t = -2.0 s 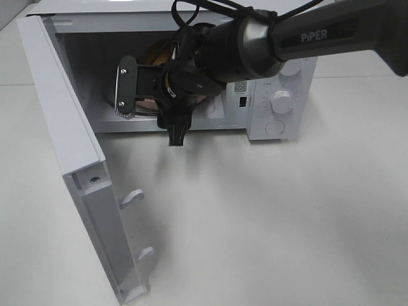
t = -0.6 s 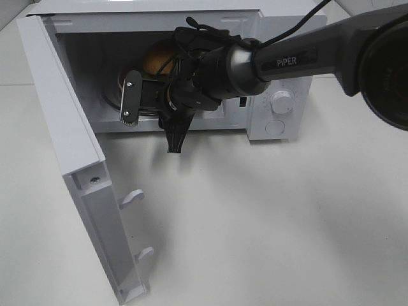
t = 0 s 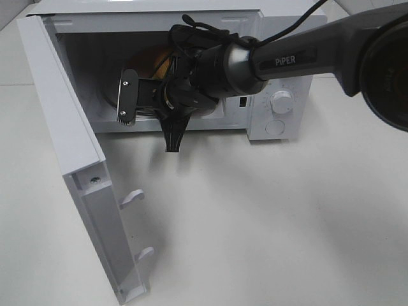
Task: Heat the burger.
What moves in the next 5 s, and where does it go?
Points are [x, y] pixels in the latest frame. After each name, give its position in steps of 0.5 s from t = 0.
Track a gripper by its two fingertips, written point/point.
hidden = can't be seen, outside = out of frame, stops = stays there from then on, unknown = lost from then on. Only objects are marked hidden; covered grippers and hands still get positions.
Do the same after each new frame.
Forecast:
pink plate: [170, 91] [172, 91] [170, 99] [175, 107] [205, 122] [247, 144] [293, 163] [335, 173] [368, 179] [380, 176] [379, 173]
burger: [171, 72] [179, 76] [182, 84] [190, 90] [220, 109] [263, 131] [310, 151] [353, 163] [388, 170] [398, 172] [390, 172]
right gripper: [164, 98]/[164, 110] [171, 100]/[172, 111] [179, 111]/[182, 122] [196, 122]/[199, 132] [237, 142]/[240, 153] [285, 167]/[289, 179] [331, 189]/[335, 201] [362, 198]/[365, 211] [378, 200]/[379, 213] [378, 196]/[377, 209] [381, 184]/[370, 206]

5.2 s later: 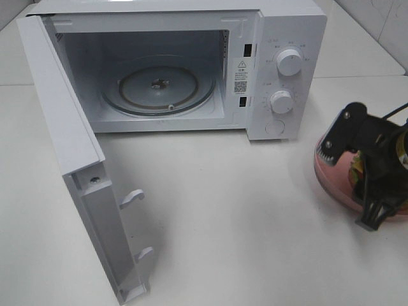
white microwave door: [80, 152] [80, 152] [80, 152] [80, 152] [80, 152] [80, 152] [80, 152] [80, 152] [80, 152] [80, 152] [112, 133]
right gripper: [386, 177]/[368, 205] [395, 172]/[385, 202] [404, 168]/[401, 198] outside outside outside outside outside outside outside outside
left gripper: outside outside outside outside outside outside outside outside outside [40, 110]/[27, 94] [78, 127]/[66, 101]

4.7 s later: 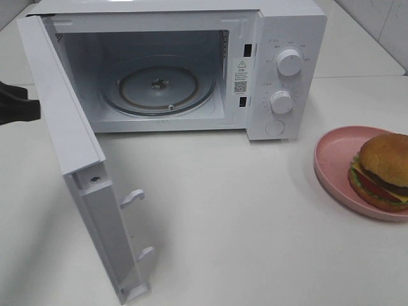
white microwave door: [80, 152] [133, 120] [147, 97] [148, 84] [148, 82] stops
left gripper: [40, 110]/[27, 94] [103, 138]/[92, 106] [152, 129]/[138, 101] [186, 107]/[170, 83] [219, 113]/[196, 97] [244, 106]/[200, 114] [234, 124]/[194, 120] [188, 119]/[156, 129] [95, 67]/[62, 100] outside outside

